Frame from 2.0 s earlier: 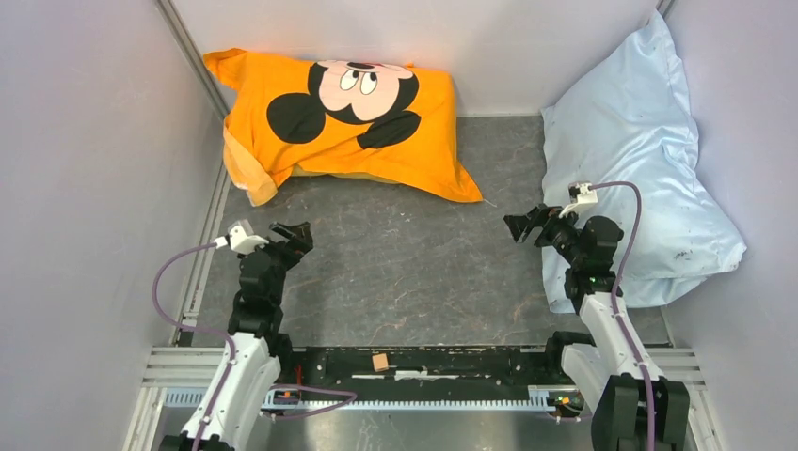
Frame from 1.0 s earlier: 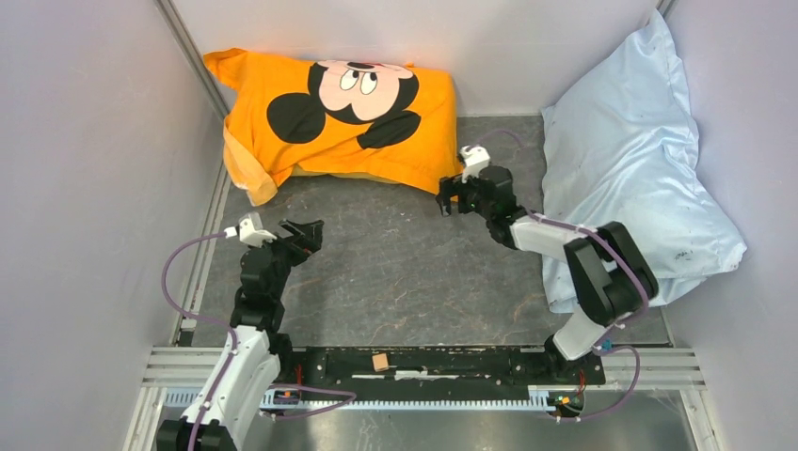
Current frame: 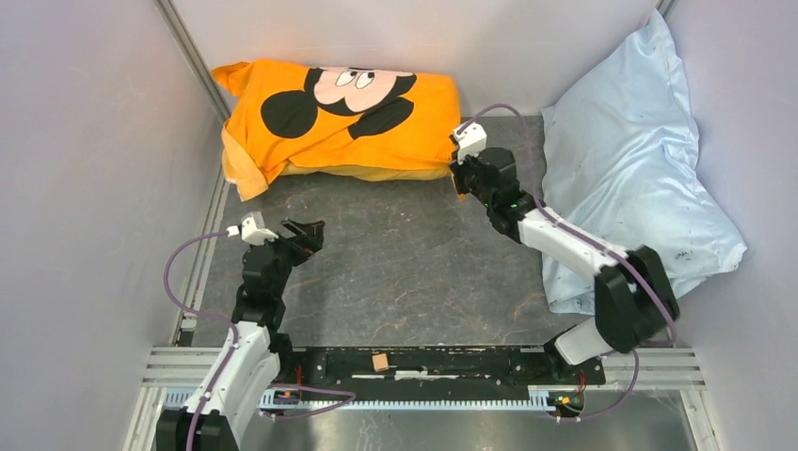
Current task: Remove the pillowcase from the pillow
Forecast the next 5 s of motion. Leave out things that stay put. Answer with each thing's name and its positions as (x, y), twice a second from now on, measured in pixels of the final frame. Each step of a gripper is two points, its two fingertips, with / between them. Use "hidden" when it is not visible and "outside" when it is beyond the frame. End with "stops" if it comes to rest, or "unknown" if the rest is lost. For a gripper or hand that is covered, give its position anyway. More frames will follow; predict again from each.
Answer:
orange Mickey Mouse pillowcase: (334, 125) (369, 139) (377, 147) (377, 147) (379, 152) (386, 170) (382, 192) (378, 197) (372, 213) (380, 209) (375, 190)
robot's left gripper: (299, 235)/(321, 221) (301, 236)/(321, 220) (289, 205)/(299, 176) (268, 216)/(275, 183) (273, 157)/(273, 157) (254, 95)/(254, 95) (257, 115)/(257, 115) (251, 160)/(251, 160) (251, 161)/(251, 161) (255, 164)/(255, 164) (246, 183)/(263, 154)
robot's right gripper: (453, 165)/(453, 165) (495, 169)/(495, 169) (503, 201)/(503, 201) (499, 202)/(499, 202) (501, 195)/(501, 195) (548, 157)/(548, 157) (545, 136)/(545, 136) (497, 118)/(533, 114) (469, 134)/(509, 114) (405, 256)/(425, 219) (391, 205)/(419, 178)

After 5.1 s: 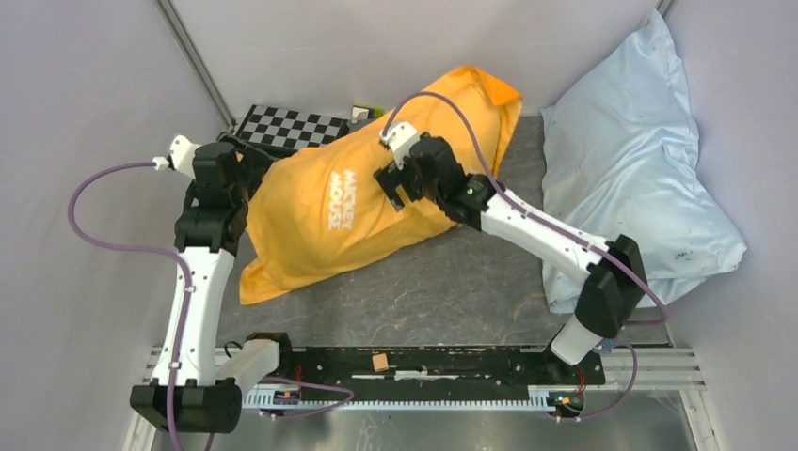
orange Mickey Mouse pillowcase: (374, 187) (359, 173) (392, 183) (437, 197) (431, 194) (432, 193) (434, 193) (435, 192) (436, 189) (438, 190) (443, 192)
robot's left gripper: (240, 184)/(261, 151) (233, 191)/(258, 161) (269, 215)/(293, 190) (318, 226)/(337, 210) (325, 243)/(341, 227) (317, 249)/(332, 229) (319, 261)/(332, 239) (329, 263)/(341, 241) (352, 260)/(365, 241) (360, 252)/(360, 252) (344, 271)/(358, 255)
robot's right gripper: (390, 188)/(419, 164) (389, 169)/(415, 153) (465, 177)/(465, 177) (481, 189)/(516, 178) (426, 233)/(455, 207) (388, 253)/(414, 222) (361, 261)/(382, 231) (382, 229)/(399, 211) (391, 220)/(410, 202) (401, 213)/(401, 213) (420, 211)/(420, 211)

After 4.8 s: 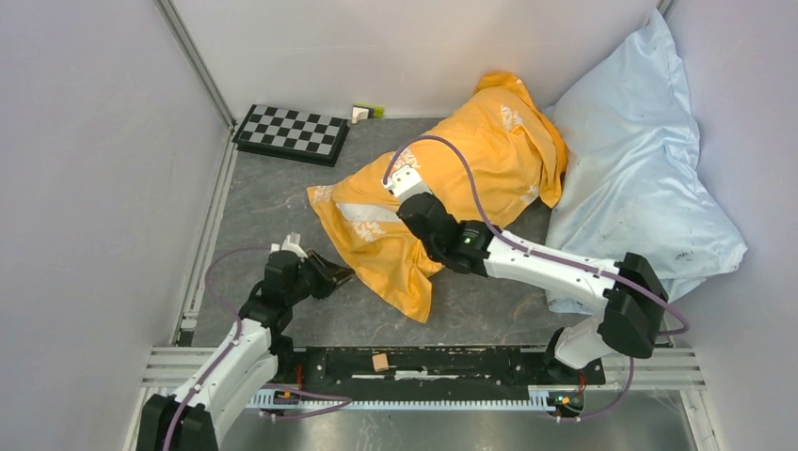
robot's left gripper: (350, 274)/(353, 271) (346, 248)/(359, 230) (361, 236)/(363, 233) (361, 240)/(361, 240) (361, 250)/(361, 250) (371, 282)/(371, 282) (378, 293)/(378, 293) (357, 260)/(379, 250) (361, 235)/(382, 221) (379, 218)/(379, 218) (374, 223)/(374, 223)
robot's right gripper: (425, 207)/(425, 207) (411, 218)/(411, 218) (382, 240)/(399, 218) (364, 236)/(381, 211) (373, 229)/(384, 212) (397, 200)/(399, 198) (421, 204)/(423, 203) (419, 206)/(421, 204) (414, 209)/(417, 207) (383, 215)/(402, 195) (376, 192)/(387, 181)

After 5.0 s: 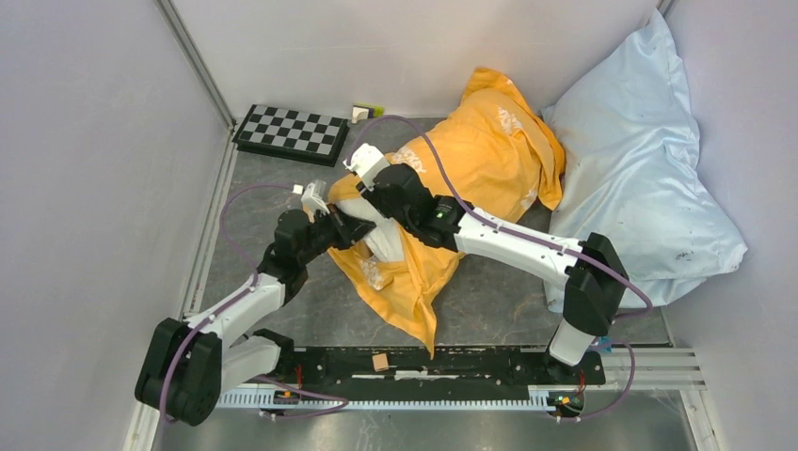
orange Mickey Mouse pillowcase: (449, 194) (447, 196) (446, 197) (454, 193) (452, 201) (453, 197) (454, 188) (454, 186) (455, 185) (457, 176) (448, 180)
white pillow: (441, 189) (439, 191) (435, 191) (427, 188) (425, 192) (428, 187) (428, 183) (427, 182) (426, 181) (421, 176) (411, 174)
robot's left gripper: (374, 223)/(374, 223) (373, 230)/(373, 230) (371, 227)/(371, 227) (361, 215)/(361, 215) (362, 213)/(362, 213) (364, 204)/(364, 204) (360, 201)/(360, 201) (358, 201)/(358, 201) (361, 195)/(361, 195) (354, 181)/(354, 181) (335, 170)/(335, 170)
robot's right gripper: (377, 191)/(387, 181) (369, 182)/(384, 169) (384, 168)/(384, 168) (433, 146)/(433, 146) (437, 161)/(466, 149) (413, 208)/(448, 185) (406, 270)/(434, 243) (421, 277)/(451, 254) (389, 290)/(414, 262) (424, 296)/(441, 273) (445, 283)/(472, 259)

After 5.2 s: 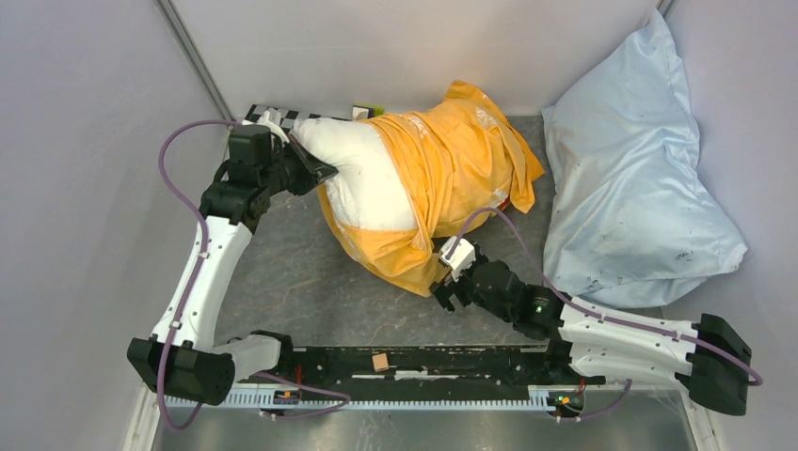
orange Mickey Mouse pillowcase: (444, 183) (444, 183) (448, 179) (454, 171) (453, 172) (451, 179) (444, 183) (443, 184) (443, 185) (452, 186) (476, 191)
white pillow: (407, 174) (407, 174) (405, 174) (398, 177) (393, 187) (398, 199) (390, 210) (387, 214) (386, 216) (387, 215) (400, 212)
robot's left gripper: (335, 170)/(335, 170) (337, 168)/(337, 168) (336, 170)/(336, 170) (309, 162)/(309, 162) (297, 181)/(297, 181) (314, 201)/(335, 178) (257, 220)/(282, 191) (332, 218)/(357, 207) (335, 227)/(362, 210) (328, 231)/(353, 210) (339, 222)/(362, 200)
robot's right gripper: (430, 290)/(454, 262) (419, 282)/(439, 259) (408, 292)/(408, 292) (466, 253)/(466, 253) (491, 238)/(491, 238) (442, 275)/(451, 268) (443, 271)/(471, 252) (419, 215)/(450, 192) (375, 194)/(403, 170) (393, 176)/(422, 157) (461, 160)/(494, 153)

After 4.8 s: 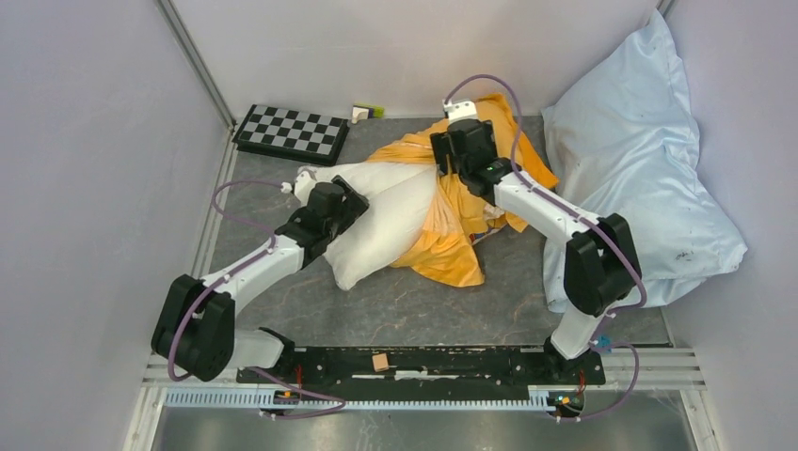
orange Mickey Mouse pillowcase: (468, 187) (490, 197) (497, 204) (496, 206) (479, 216) (465, 221) (463, 219) (466, 217) (466, 214) (462, 203) (453, 178)
white pillow: (393, 211) (413, 215) (421, 228) (421, 233) (398, 208) (385, 203) (380, 207) (379, 208) (376, 211) (387, 215) (395, 212)
robot's left gripper: (339, 223)/(362, 201) (329, 220)/(358, 204) (345, 259)/(370, 247) (373, 254)/(382, 245) (314, 189)/(314, 189) (315, 197)/(315, 197) (314, 199)/(314, 199) (312, 200)/(312, 200) (310, 205)/(310, 205) (320, 227)/(320, 227) (317, 252)/(337, 231)
robot's right gripper: (449, 157)/(483, 149) (471, 170)/(488, 166) (487, 182)/(487, 182) (483, 183)/(483, 183) (500, 175)/(500, 175) (466, 187)/(498, 177) (457, 236)/(488, 214) (446, 305)/(468, 284) (441, 264)/(441, 264) (462, 201)/(462, 201) (435, 113)/(435, 113)

